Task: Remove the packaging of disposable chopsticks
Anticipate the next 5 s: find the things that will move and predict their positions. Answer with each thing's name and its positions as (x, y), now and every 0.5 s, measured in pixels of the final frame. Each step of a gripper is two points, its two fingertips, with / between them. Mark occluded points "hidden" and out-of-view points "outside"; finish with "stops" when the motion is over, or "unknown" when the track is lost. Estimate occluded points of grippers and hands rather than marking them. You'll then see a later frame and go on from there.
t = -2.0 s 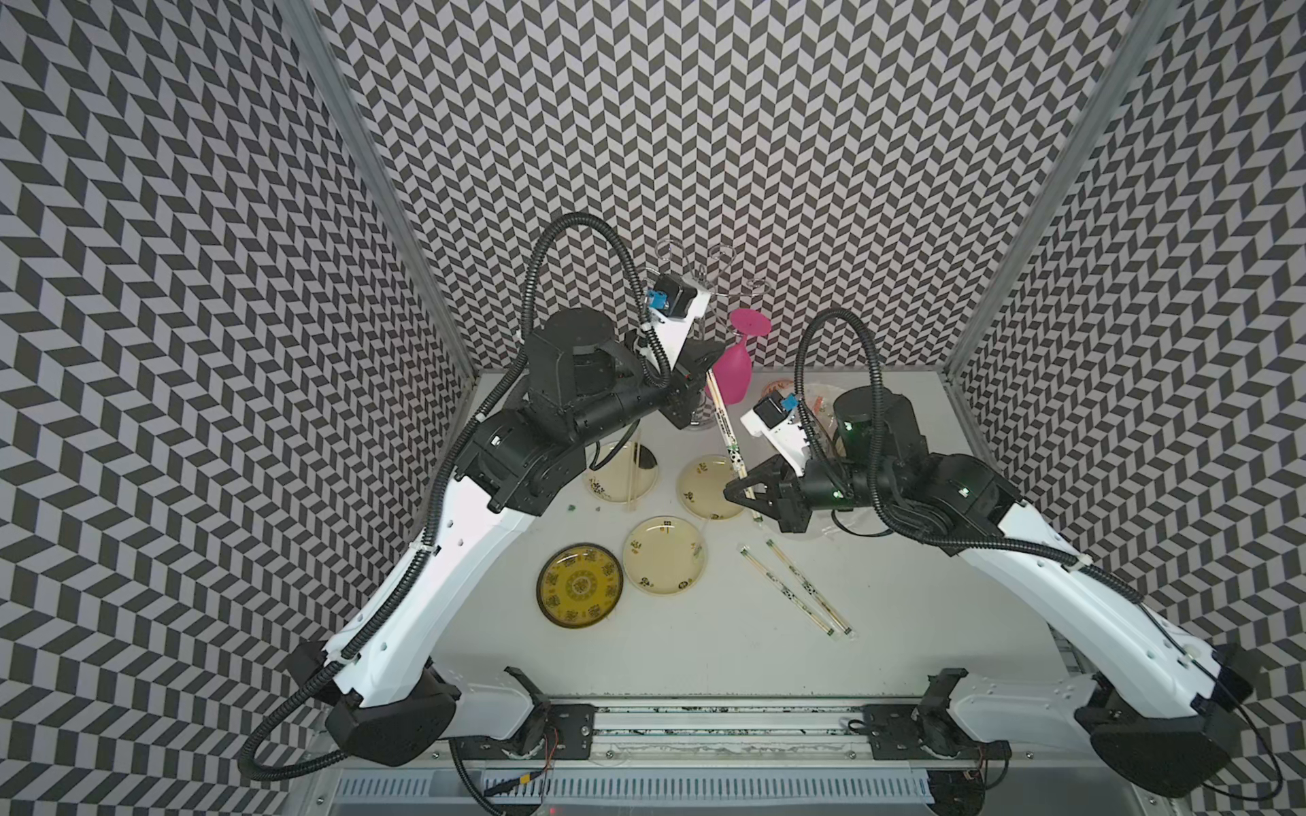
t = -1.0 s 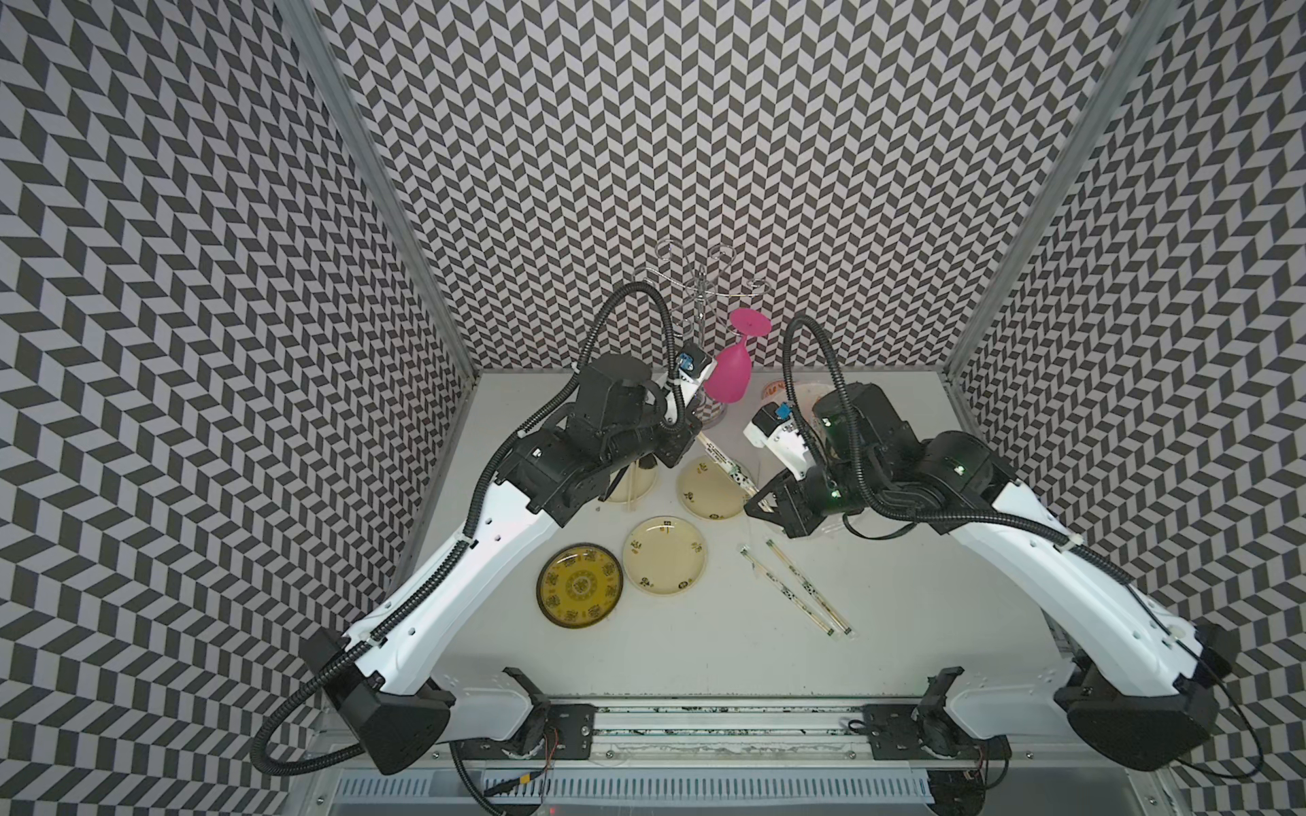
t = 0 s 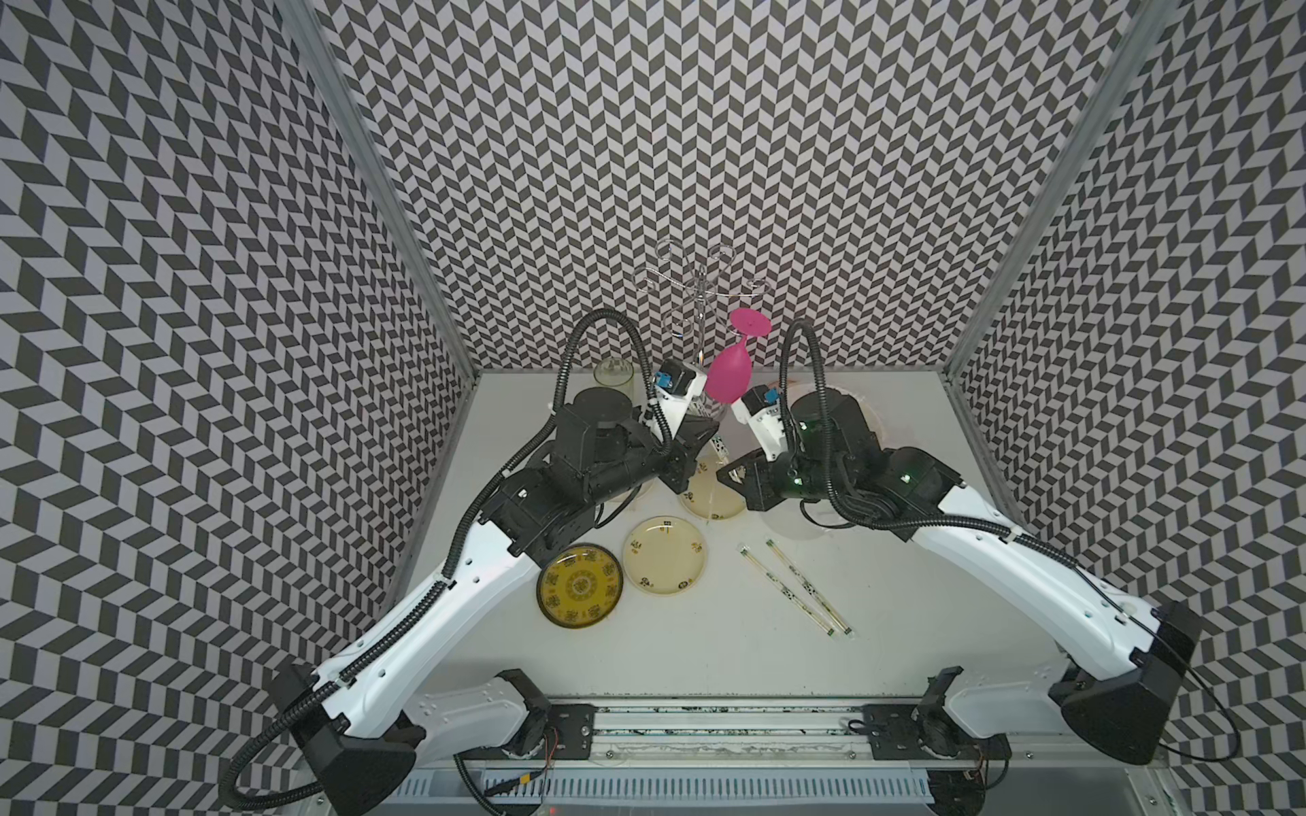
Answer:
pair of wooden chopsticks: (718, 449) (738, 416) (753, 392) (748, 399) (742, 404) (739, 408) (737, 409) (735, 410) (724, 422) (746, 473) (744, 471)
clear printed chopstick wrapper: (720, 451) (746, 429) (768, 413) (763, 419) (758, 421) (755, 425) (753, 428) (746, 441) (708, 514) (747, 535) (746, 526)
left gripper: (712, 430)/(718, 424) (709, 393)/(714, 399) (712, 367)/(716, 388) (732, 375)/(734, 399) (739, 379)/(740, 391) (741, 382)/(741, 389) (741, 382)/(741, 388) (738, 380)/(738, 386) (722, 381)/(722, 388) (754, 435)/(754, 441) (753, 434)/(753, 440)
right gripper: (718, 471)/(718, 479) (739, 463)/(739, 470) (755, 459)/(755, 465) (751, 467)/(751, 473) (749, 470)/(749, 477) (747, 472)/(747, 478) (745, 473)/(745, 479) (748, 461)/(747, 474) (765, 412)/(755, 455) (755, 394)/(745, 423) (753, 400)/(748, 416)

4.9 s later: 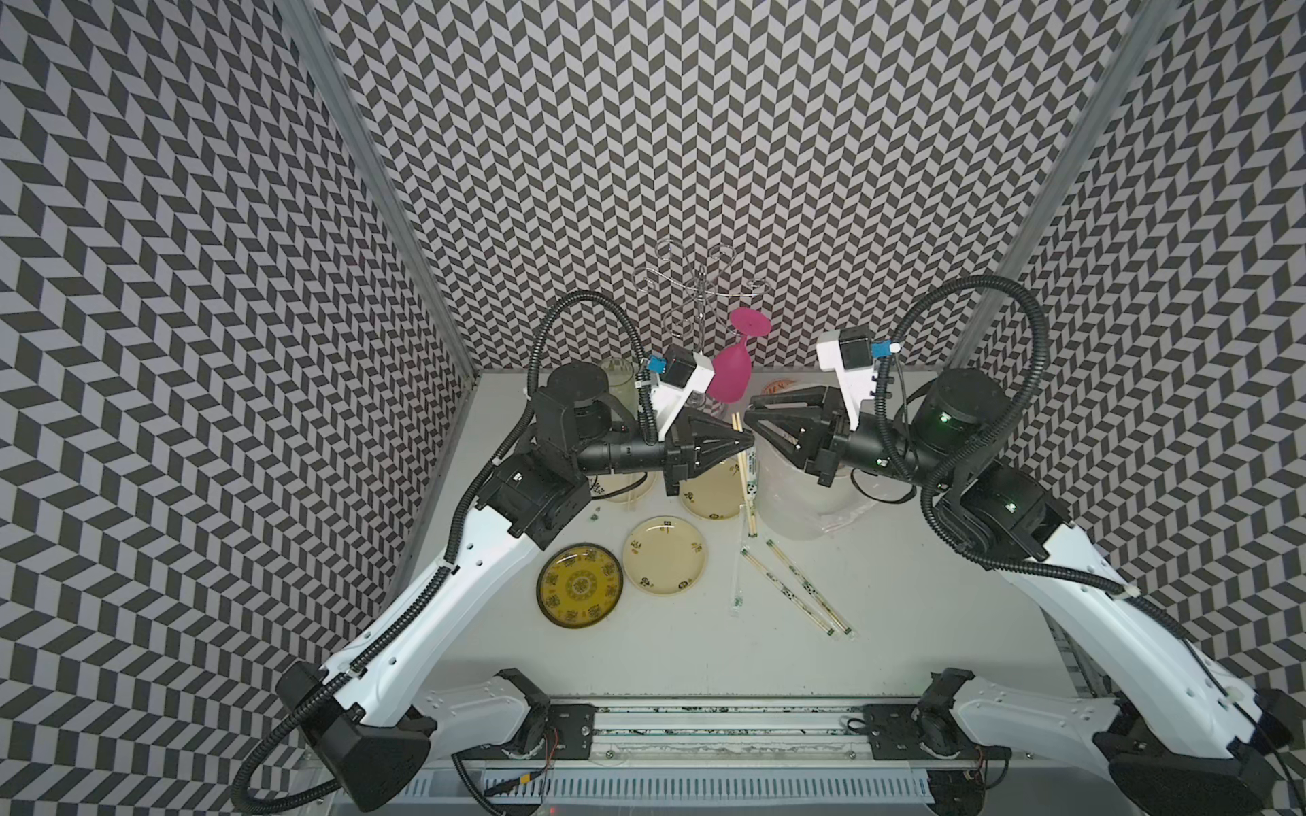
pair of wooden chopsticks: (745, 473) (743, 464) (718, 433) (709, 417) (674, 417) (637, 418) (616, 420) (627, 426) (633, 428) (638, 427) (647, 425)
clear printed chopstick wrapper: (743, 530) (754, 514) (744, 432) (758, 457) (783, 442) (809, 424) (833, 413) (842, 417) (833, 430) (826, 438) (824, 437)
left gripper: (753, 437)/(753, 443) (751, 427)/(751, 433) (717, 396)/(717, 402) (701, 380)/(703, 387) (662, 383)/(665, 389) (621, 387)/(625, 393) (598, 392)/(602, 398) (612, 399)/(616, 405) (619, 402)/(623, 408) (626, 400)/(630, 406) (635, 398)/(639, 404)
right gripper: (751, 400)/(745, 418) (757, 400)/(756, 409) (765, 400)/(765, 406) (761, 413)/(761, 421) (789, 383)/(788, 391) (819, 349)/(817, 357) (847, 326)/(845, 335) (855, 329)/(853, 337) (834, 376)/(832, 384) (813, 411)/(811, 419) (806, 399)/(807, 410)

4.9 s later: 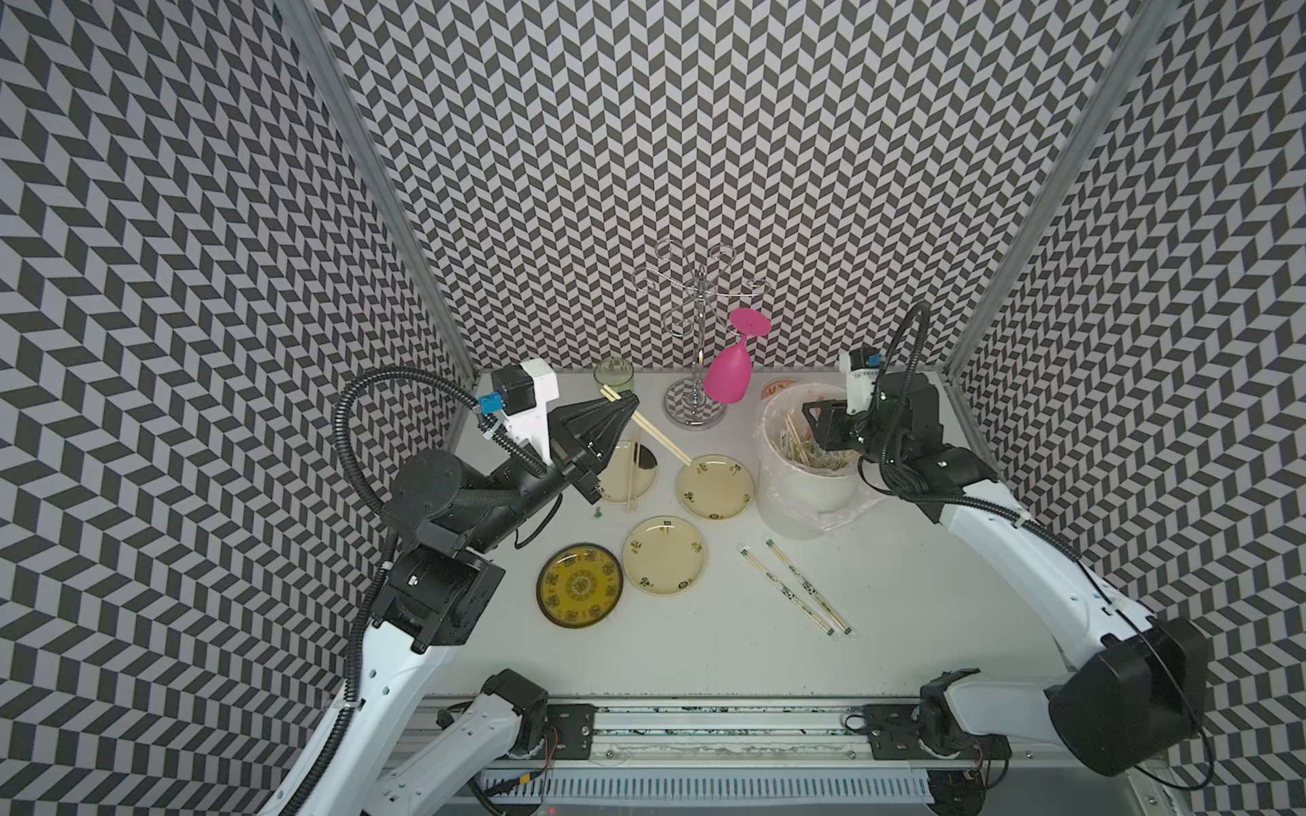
pair of wooden chopsticks: (647, 424) (649, 426) (661, 433) (686, 453) (695, 475) (693, 475) (694, 472) hidden hidden (720, 492) (717, 494)
left gripper: (635, 398)/(639, 404) (635, 398)/(639, 404) (652, 401)/(654, 407) (683, 414)/(683, 421) (696, 436)/(696, 442) (694, 432)/(694, 438) (667, 407)/(673, 422) (664, 435)/(668, 443) (676, 462)/(680, 471) (685, 473)/(689, 483) (694, 472)/(699, 481)
right gripper: (804, 404)/(804, 412) (814, 379)/(820, 400) (805, 388)/(809, 409) (752, 423)/(737, 444) (705, 479)/(699, 502) (696, 496)/(693, 505) (691, 488)/(691, 495) (686, 491)/(690, 497) (694, 496)/(701, 498) (713, 492)/(721, 492) (712, 496)/(720, 496)

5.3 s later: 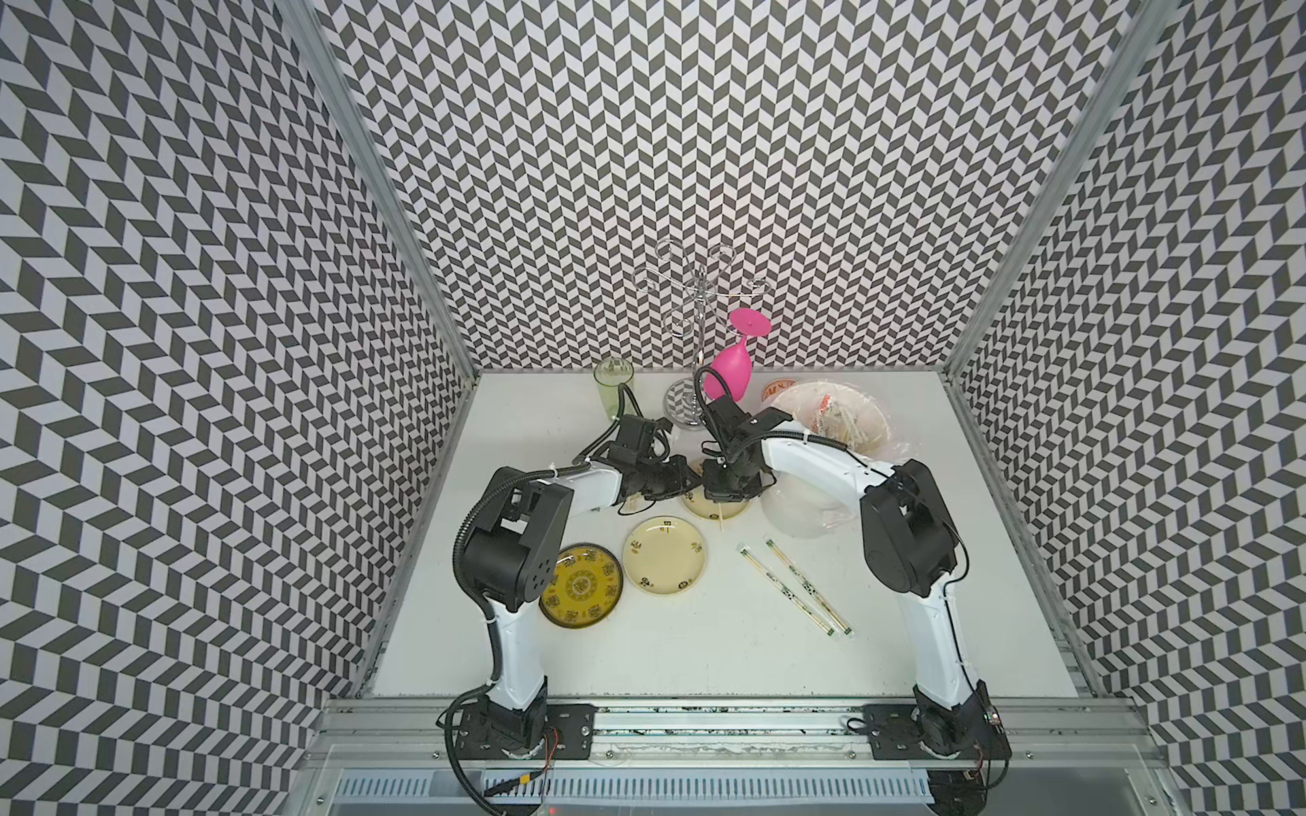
left gripper: (696, 473)/(700, 481) (692, 473)/(696, 481) (692, 473)/(696, 481) (692, 473)/(696, 481) (692, 478)/(696, 486) (692, 479)/(696, 488) (689, 465)/(692, 474) (683, 444)/(686, 454) (682, 458)/(686, 466) stops
right gripper: (712, 496)/(720, 496) (706, 488)/(714, 488) (709, 501)/(718, 501) (712, 510)/(720, 510) (712, 512)/(722, 512) (707, 504)/(726, 504) (700, 478)/(721, 479) (694, 453)/(713, 455) (700, 483)/(720, 484) (707, 504)/(724, 504) (713, 506)/(722, 506)

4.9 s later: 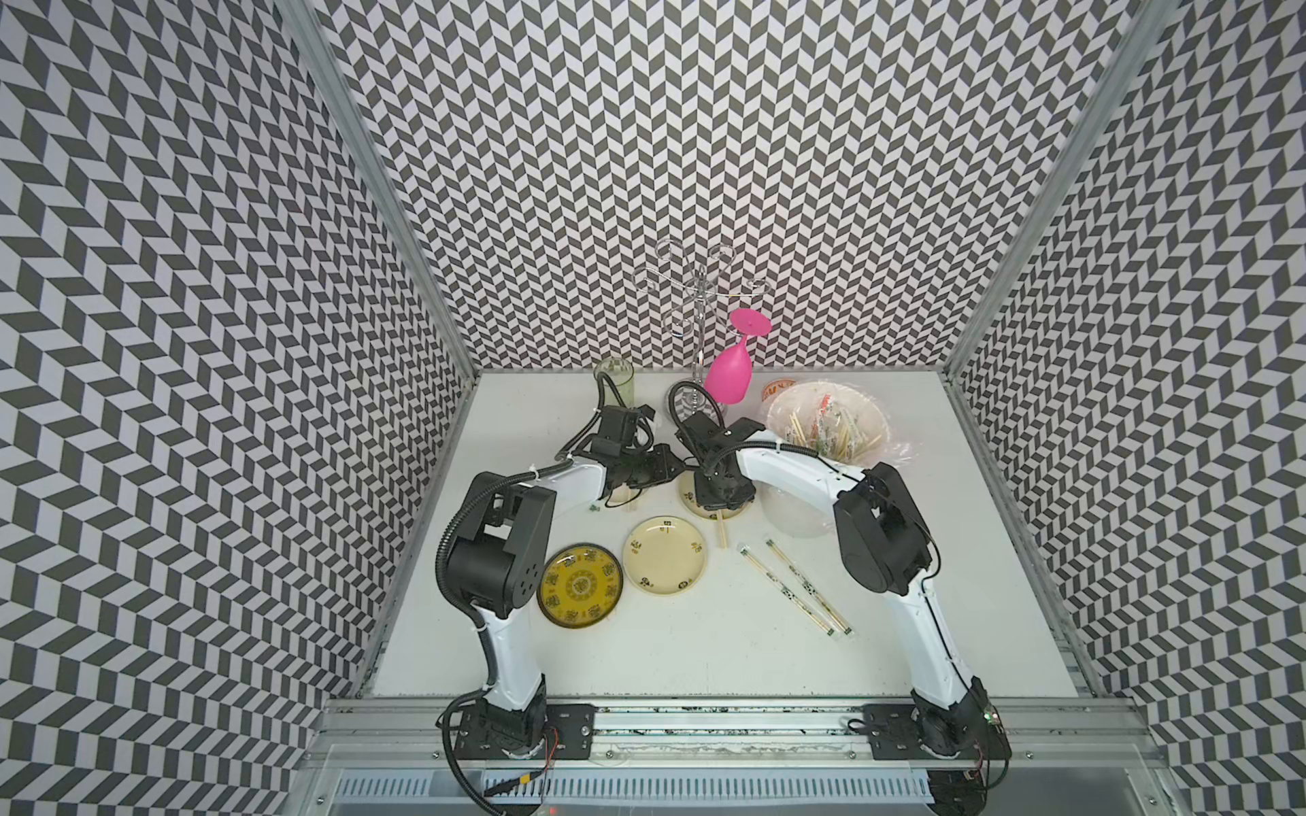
left gripper: (682, 463)/(686, 471) (682, 463)/(686, 471) (682, 463)/(686, 471) (683, 464)/(687, 472) (685, 465)/(688, 473) (686, 465)/(688, 473) (686, 465)/(688, 473) (686, 465)/(688, 473) (682, 460)/(684, 468) (660, 429)/(664, 439) (699, 481)/(707, 485)
right gripper: (712, 506)/(722, 506) (714, 508)/(722, 508) (714, 508)/(722, 508) (714, 501)/(722, 501) (714, 495)/(722, 495) (712, 488)/(720, 488) (712, 490)/(722, 490) (710, 490)/(724, 490) (706, 480)/(725, 481) (696, 452)/(714, 460) (796, 421)/(814, 461)

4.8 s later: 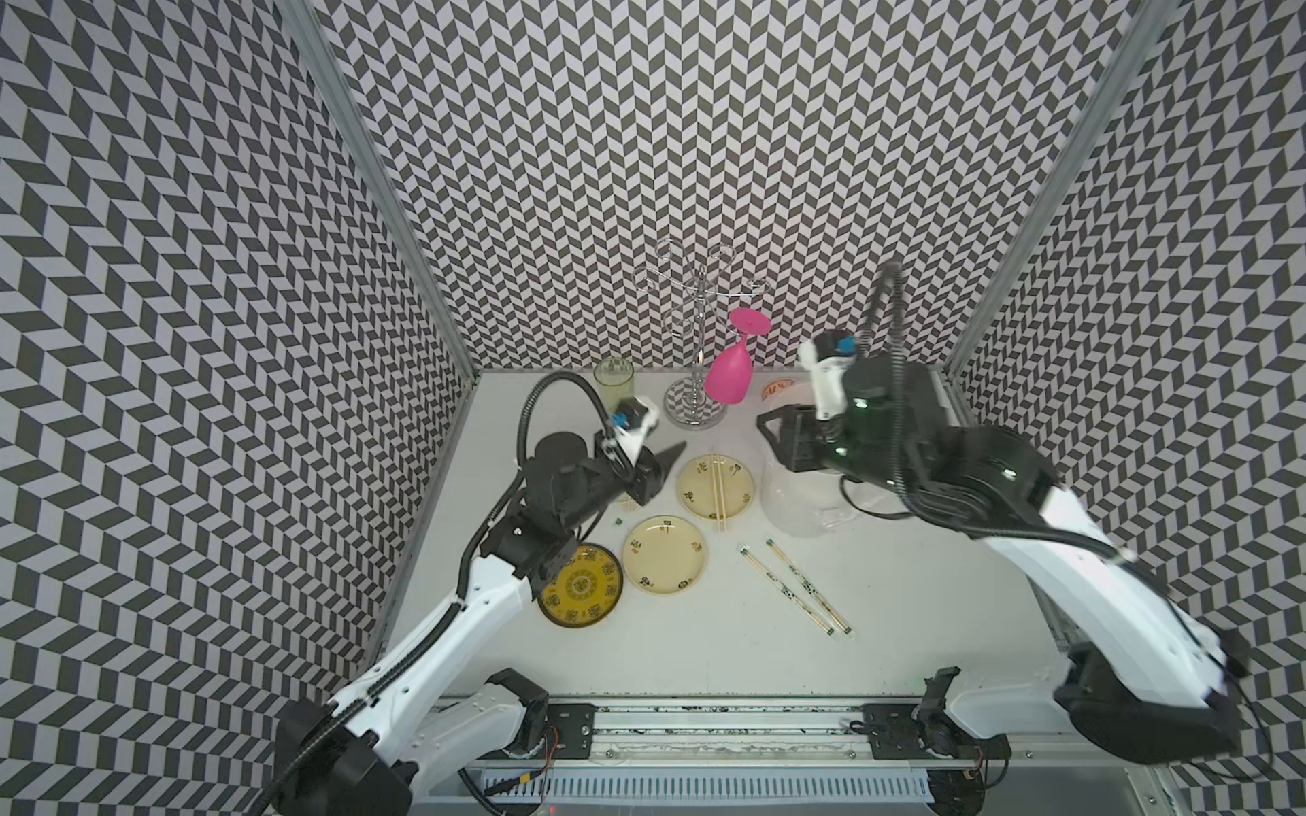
wrapped pair of chopsticks: (786, 590) (786, 590) (786, 590) (786, 590) (786, 590) (787, 588) hidden hidden (716, 463) (717, 471) (726, 477)
left gripper: (680, 441)/(686, 449) (728, 542)/(739, 539) (769, 621)/(784, 610) (777, 613)/(792, 603) (777, 607)/(791, 599) (780, 604)/(788, 599) (777, 592)/(783, 588) (746, 542)/(752, 538) (734, 491)/(741, 491) (741, 484)/(751, 488) (745, 500)/(758, 504)
right gripper: (759, 418)/(776, 449) (851, 425)/(872, 478) (922, 430)/(946, 501) (910, 426)/(933, 497) (900, 422)/(923, 493) (896, 421)/(920, 492) (902, 415)/(925, 488) (900, 381)/(928, 460) (842, 409)/(839, 451) (792, 467)/(778, 482) (773, 512)/(769, 521)

